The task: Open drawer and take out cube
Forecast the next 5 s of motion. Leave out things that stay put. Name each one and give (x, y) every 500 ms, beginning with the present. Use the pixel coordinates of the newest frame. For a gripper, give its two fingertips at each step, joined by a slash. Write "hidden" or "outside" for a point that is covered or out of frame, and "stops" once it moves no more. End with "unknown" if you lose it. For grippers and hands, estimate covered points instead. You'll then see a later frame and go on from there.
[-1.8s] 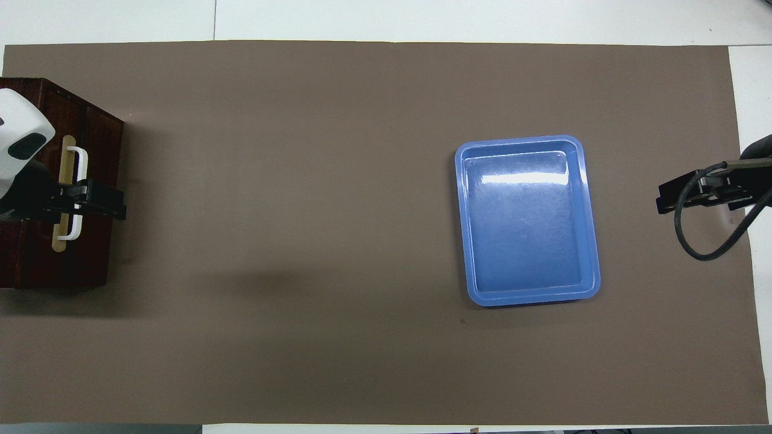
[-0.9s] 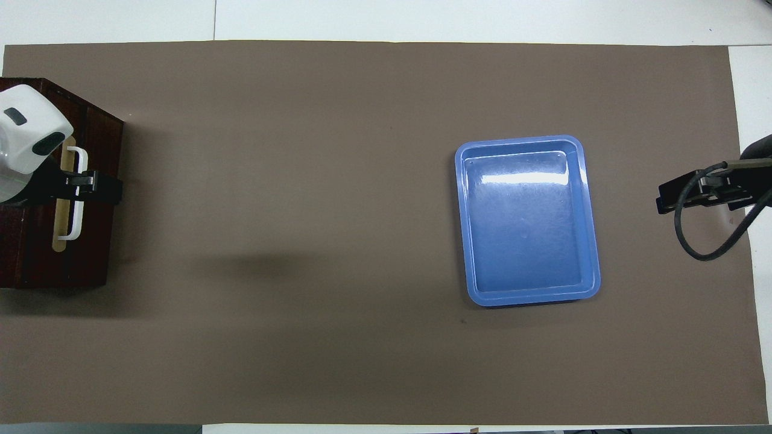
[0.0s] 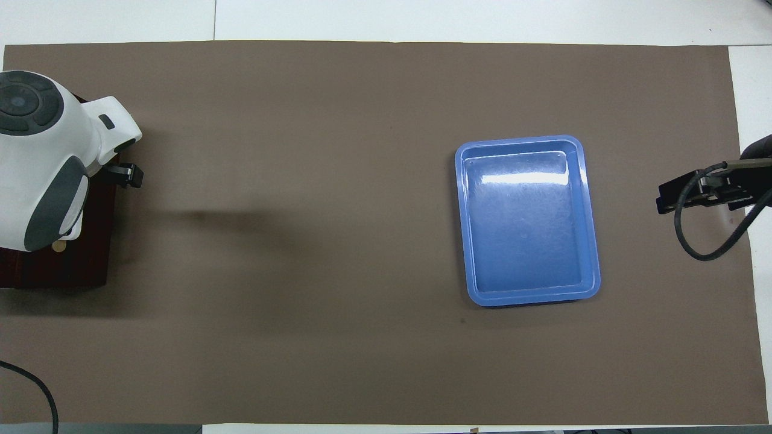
wooden drawer with white handle: (51, 186) (51, 186) (52, 186) (64, 186) (81, 186) (88, 186) stops
robot's left gripper: (121, 180)/(61, 170) (122, 180)/(65, 171) (132, 184)/(78, 174) (162, 183)/(111, 169) (193, 185)/(143, 169) (202, 188)/(152, 172) (191, 170)/(133, 161) (109, 149)/(48, 165) (71, 140)/(34, 188) (74, 151)/(64, 203) (77, 156)/(73, 206)

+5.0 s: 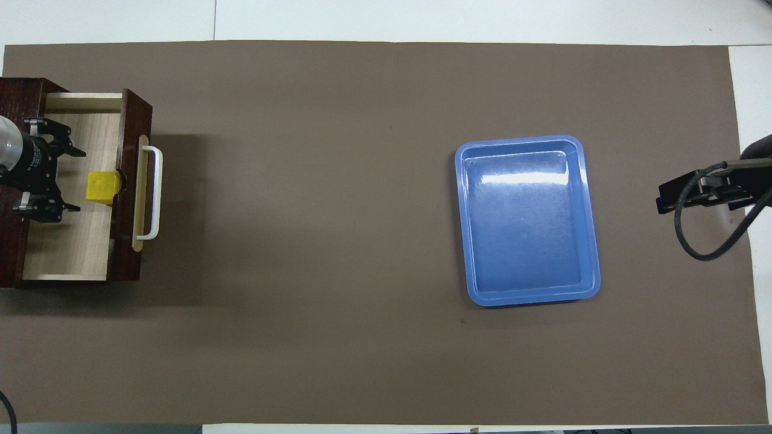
yellow cube: (103, 186) (103, 186) (103, 187) (92, 179) (104, 163) (209, 173) (281, 187) (306, 191) (316, 193) (322, 195) (327, 197)
robot's left gripper: (77, 155)/(72, 206) (87, 160)/(85, 209) (93, 169)/(91, 207) (90, 170)/(89, 199) (66, 146)/(65, 179) (205, 158)/(207, 190) (268, 175)/(272, 206) (288, 175)/(292, 207) (300, 180)/(304, 211) (305, 181)/(309, 212) (310, 184)/(314, 215)
robot's right gripper: (730, 202)/(663, 205) (732, 202)/(665, 205) (732, 202)/(665, 205) (732, 204)/(665, 207) (727, 204)/(660, 208) (661, 228)/(605, 210) (533, 232)/(498, 189) (443, 223)/(428, 173) (389, 211)/(380, 160) (360, 215)/(350, 162) (344, 229)/(332, 177)

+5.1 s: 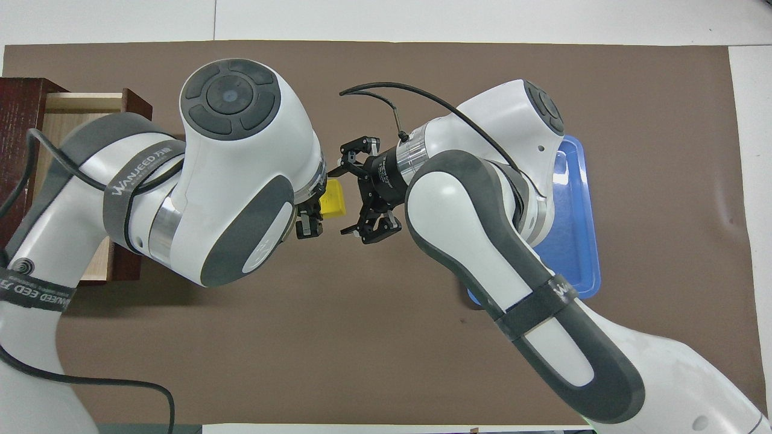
wooden drawer with white handle: (88, 186) (88, 186) (88, 186) (88, 186) (88, 186) (88, 186) (88, 186) (85, 186) (66, 186) (53, 186) (51, 186)
yellow cube: (328, 198) (331, 200) (332, 201) (335, 203) (338, 202) (381, 175) (467, 162) (535, 186) (556, 212) (561, 214) (558, 198)
robot's left gripper: (310, 184)/(314, 215) (312, 186)/(316, 217) (312, 186)/(316, 217) (315, 190)/(319, 221) (311, 183)/(317, 223) (286, 174)/(291, 226) (197, 170)/(189, 219) (146, 162)/(133, 209) (109, 162)/(91, 208) (69, 162)/(48, 208) (126, 118)/(101, 169)
robot's right gripper: (344, 229)/(332, 177) (340, 233)/(327, 181) (340, 234)/(326, 183) (336, 221)/(329, 190) (340, 220)/(332, 189) (362, 201)/(357, 170) (489, 167)/(484, 138) (537, 203)/(530, 176) (561, 224)/(553, 198) (565, 231)/(556, 206) (560, 206)/(555, 181)

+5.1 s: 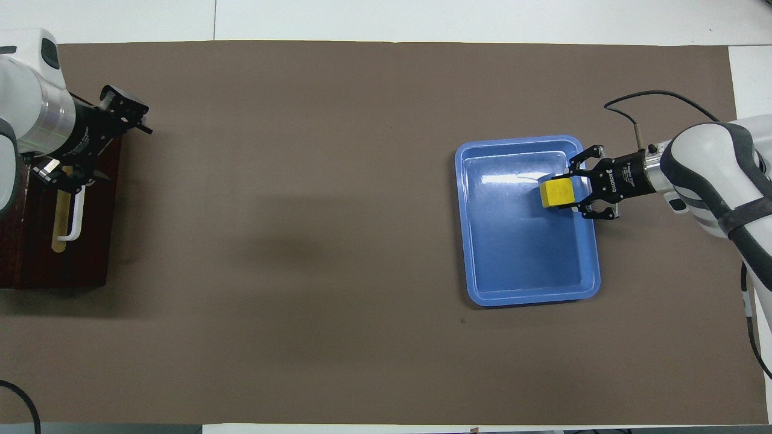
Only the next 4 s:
robot's left gripper: (142, 129)/(104, 174) (121, 175)/(57, 190) (97, 178)/(33, 191) (107, 192)/(42, 196) (112, 195)/(48, 195) stops
robot's right gripper: (559, 205)/(553, 180) (556, 199)/(552, 174) (556, 202)/(550, 171) (574, 203)/(557, 162) (633, 197)/(589, 170) (691, 202)/(635, 194) (715, 221)/(649, 225) (701, 224)/(639, 226) (714, 222)/(649, 225)

